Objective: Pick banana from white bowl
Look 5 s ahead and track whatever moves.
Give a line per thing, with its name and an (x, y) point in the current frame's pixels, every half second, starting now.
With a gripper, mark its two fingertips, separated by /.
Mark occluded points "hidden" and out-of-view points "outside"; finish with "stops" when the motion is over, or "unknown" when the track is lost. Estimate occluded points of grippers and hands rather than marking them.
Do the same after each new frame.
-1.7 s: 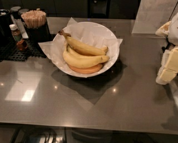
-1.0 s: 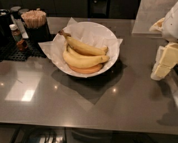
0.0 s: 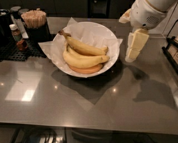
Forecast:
robot gripper: (129, 60)/(120, 21) (122, 57)/(114, 21) (115, 56)/(105, 22) (106, 58)/(95, 23) (98, 59)/(85, 25) (97, 58)/(86, 28) (95, 57)/(85, 29) (93, 57)/(84, 30) (92, 57)/(84, 30) (89, 56)/(82, 30) (89, 56)/(80, 29)

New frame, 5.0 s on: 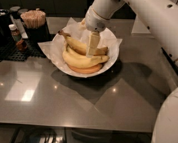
robot gripper: (89, 56)/(80, 29) (89, 57)/(81, 30) (89, 57)/(83, 30) (88, 58)/(83, 31) (84, 56)/(79, 30) (84, 54)/(79, 28) (85, 55)/(80, 31) (84, 56)/(81, 35) (83, 57)/(80, 37) (83, 57)/(81, 38) (82, 55)/(80, 37)

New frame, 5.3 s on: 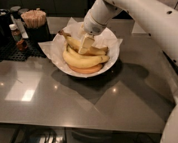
white bowl: (86, 50) (87, 49) (87, 49) (88, 48) (87, 48) (86, 52) (86, 54) (86, 53) (86, 53) (86, 52) (86, 51)
yellow banana: (83, 47) (84, 47) (84, 46) (85, 47) (85, 48) (84, 53) (84, 55) (83, 54) (83, 53) (83, 52) (84, 50)
yellow banana: (82, 60) (83, 60) (83, 60) (84, 60) (85, 61) (89, 70) (90, 73) (89, 73) (88, 73) (88, 71) (88, 70)
yellow banana: (86, 56) (87, 56) (88, 56) (89, 56) (89, 57) (89, 62) (89, 64) (89, 63) (89, 63) (89, 62) (89, 60)
robot gripper: (81, 53)/(80, 35) (82, 52)/(81, 39) (83, 50)/(82, 42) (84, 52)/(83, 43) (84, 54)/(83, 44) (85, 60)/(84, 41) (85, 62)/(84, 40) (84, 61)/(83, 44) (83, 59)/(83, 48) (83, 59)/(83, 48) (84, 58)/(84, 47)

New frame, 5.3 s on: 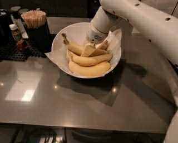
yellow banana: (84, 50) (84, 50) (84, 50) (83, 54) stops
robot gripper: (84, 57)/(84, 47) (84, 57)/(84, 47) (84, 58)/(83, 45) (85, 56)/(86, 38) (86, 49)/(86, 30) (85, 47)/(85, 22) (85, 44)/(84, 21) (84, 42)/(83, 25) (84, 40)/(83, 28) (88, 43)/(87, 30) (93, 46)/(93, 31)

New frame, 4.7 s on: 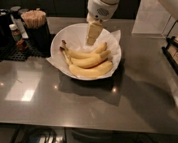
robot gripper: (89, 45)/(89, 30) (95, 47)/(94, 33) (100, 50)/(98, 39) (98, 53)/(97, 41) (98, 51)/(97, 39) (97, 49)/(96, 37) (97, 47)/(95, 36) (94, 49)/(91, 38) (95, 51)/(92, 36) (92, 51)/(89, 38) (87, 54)/(85, 42)

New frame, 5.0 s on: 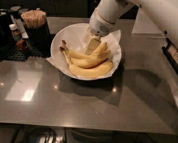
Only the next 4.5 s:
robot gripper: (87, 54)/(85, 42) (85, 56)/(83, 44) (85, 59)/(84, 46) (86, 60)/(85, 47) (87, 59)/(86, 45) (88, 58)/(87, 43) (86, 59)/(85, 46) (85, 61)/(83, 48) (86, 62)/(85, 49) (88, 64)/(87, 51)

